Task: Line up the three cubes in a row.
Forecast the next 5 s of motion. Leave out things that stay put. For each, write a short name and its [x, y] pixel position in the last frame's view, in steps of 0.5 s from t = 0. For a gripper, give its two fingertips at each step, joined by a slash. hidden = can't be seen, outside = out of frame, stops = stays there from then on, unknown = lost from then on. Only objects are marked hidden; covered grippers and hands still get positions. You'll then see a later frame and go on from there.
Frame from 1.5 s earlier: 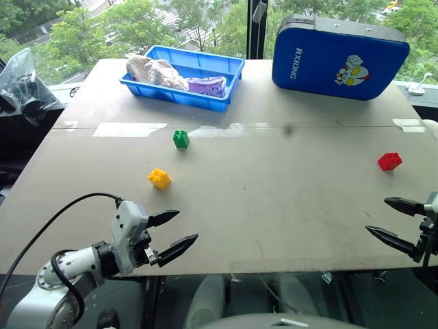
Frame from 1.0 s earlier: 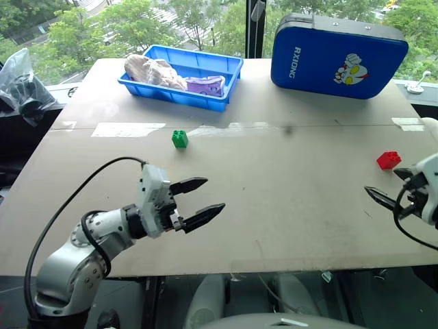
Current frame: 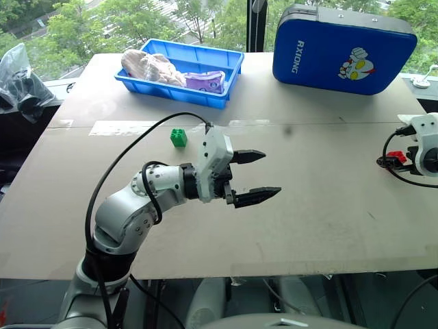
red cube: [392, 161] [394, 160] [395, 159] [364, 163] [327, 170] [290, 176] [282, 178] [275, 177] stops
left gripper: [266, 155]/[281, 188] [265, 152]/[281, 185] [263, 150]/[280, 182] [246, 163]/[262, 195] [227, 180]/[241, 213] [207, 196]/[220, 231] [206, 196]/[218, 230] [203, 197]/[216, 231] [169, 168]/[192, 185] [153, 134]/[179, 142] [159, 127]/[181, 133]
right gripper: [390, 156]/[376, 161] [393, 156]/[382, 161] [396, 155]/[388, 160] [364, 158]/[358, 167] [327, 162]/[325, 175] [289, 166]/[292, 183] [281, 167]/[284, 184] [274, 165]/[277, 190] [283, 143]/[278, 180] [306, 146]/[292, 186] [316, 149]/[299, 188]

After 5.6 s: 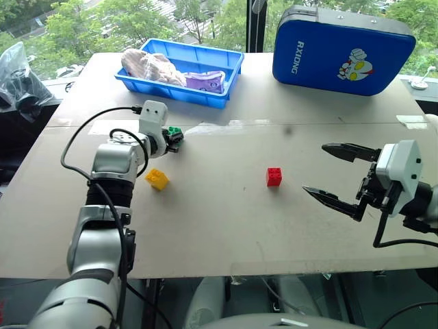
green cube: [175, 136] [188, 146] [207, 163] [226, 180] [227, 181] stops
left gripper: [168, 131]/[183, 136] [182, 140]/[196, 148] [205, 156]/[213, 167] [227, 171]/[231, 186] [224, 169]/[228, 189] [220, 167]/[224, 191] [216, 165]/[220, 193] [229, 170]/[231, 190] [231, 172]/[233, 188] [226, 168]/[228, 188] [217, 163]/[220, 188]
right gripper: [322, 147]/[302, 186] [322, 154]/[304, 193] [322, 163]/[305, 204] [322, 172]/[307, 214] [319, 171]/[305, 213] [316, 171]/[303, 213] [313, 170]/[301, 212] [317, 175]/[304, 218] [321, 176]/[306, 218] stops

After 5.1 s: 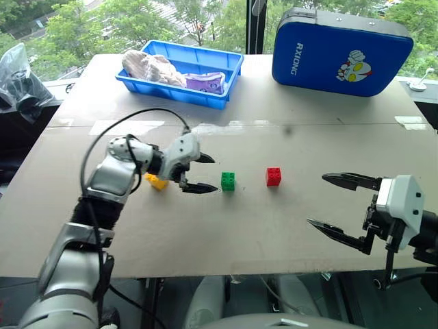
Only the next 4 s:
yellow cube: [159, 179] [159, 179] [159, 178] [166, 177] [176, 178] [181, 180] stops
left gripper: [215, 162]/[218, 188] [168, 161]/[185, 177] [156, 166]/[175, 178] [164, 167]/[178, 179] [177, 168]/[184, 182] [184, 170]/[186, 186] [187, 167]/[187, 187] [184, 166]/[185, 194] [157, 191]/[174, 212]
right gripper: [322, 177]/[307, 219] [313, 175]/[300, 218] [310, 174]/[299, 218] [310, 174]/[299, 218] [311, 174]/[299, 218] [312, 174]/[299, 219] [311, 174]/[299, 219] [315, 177]/[303, 220] [340, 197]/[326, 235]

